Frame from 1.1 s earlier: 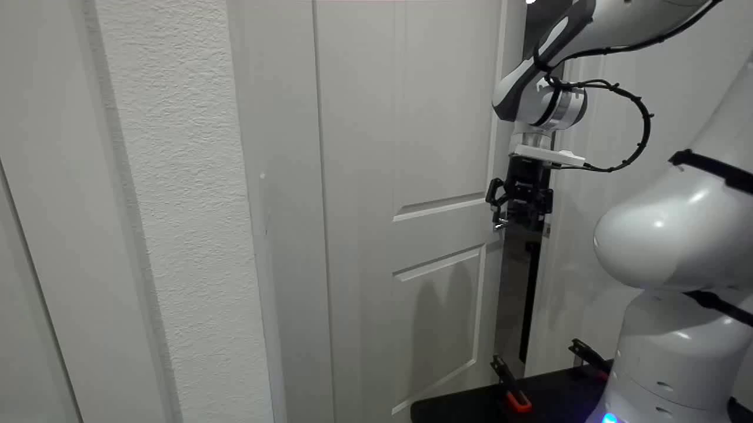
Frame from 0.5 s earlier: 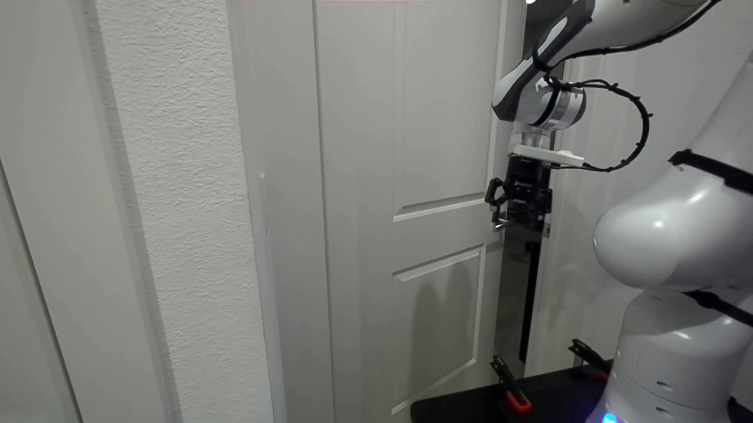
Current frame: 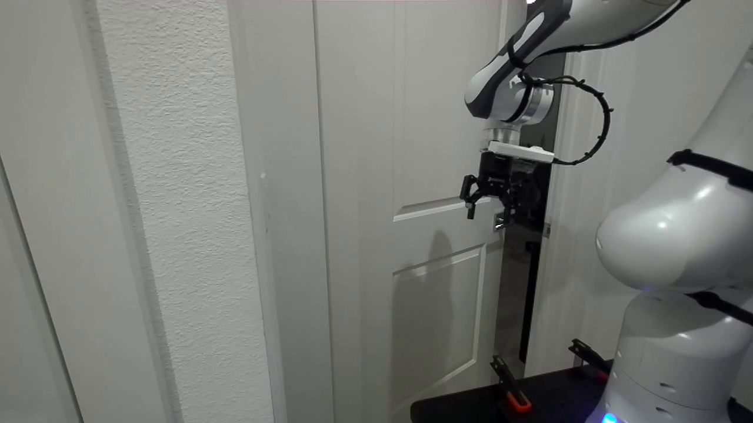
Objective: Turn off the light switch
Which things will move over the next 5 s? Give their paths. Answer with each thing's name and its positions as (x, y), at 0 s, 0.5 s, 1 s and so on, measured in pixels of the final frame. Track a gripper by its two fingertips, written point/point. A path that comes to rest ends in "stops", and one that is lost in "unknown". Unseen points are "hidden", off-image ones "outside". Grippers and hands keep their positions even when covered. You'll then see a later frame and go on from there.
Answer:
gripper: (503, 224)/(471, 220) (464, 218)/(435, 214) (426, 213)/(400, 209) (391, 205)/(368, 201) (359, 188)/(335, 186) (347, 189)/(326, 189) (333, 193)/(313, 192) (317, 191)/(297, 192) (302, 195)/(294, 196) (293, 203)/(292, 203) (292, 203)/(292, 203)

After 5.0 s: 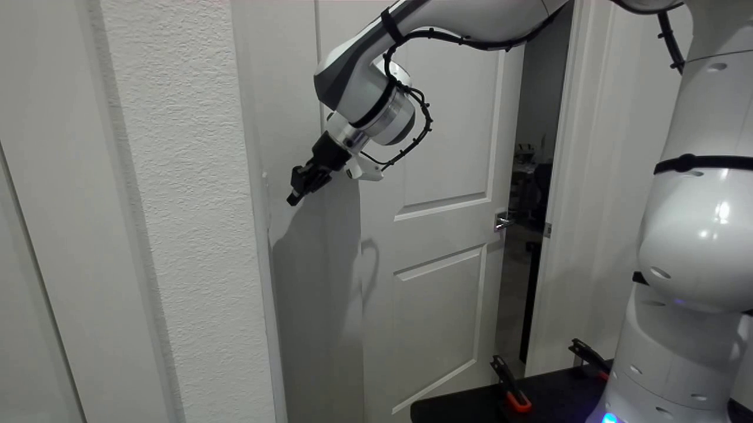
gripper: (292, 203)/(292, 203) (292, 207)/(292, 207) (282, 207)/(282, 207) (275, 203)/(275, 203) (274, 205)/(274, 205) (274, 206)/(274, 206) (273, 212)/(273, 212) (274, 218)/(274, 218) (274, 231)/(273, 231) (286, 217)/(286, 217) (315, 202)/(300, 199)

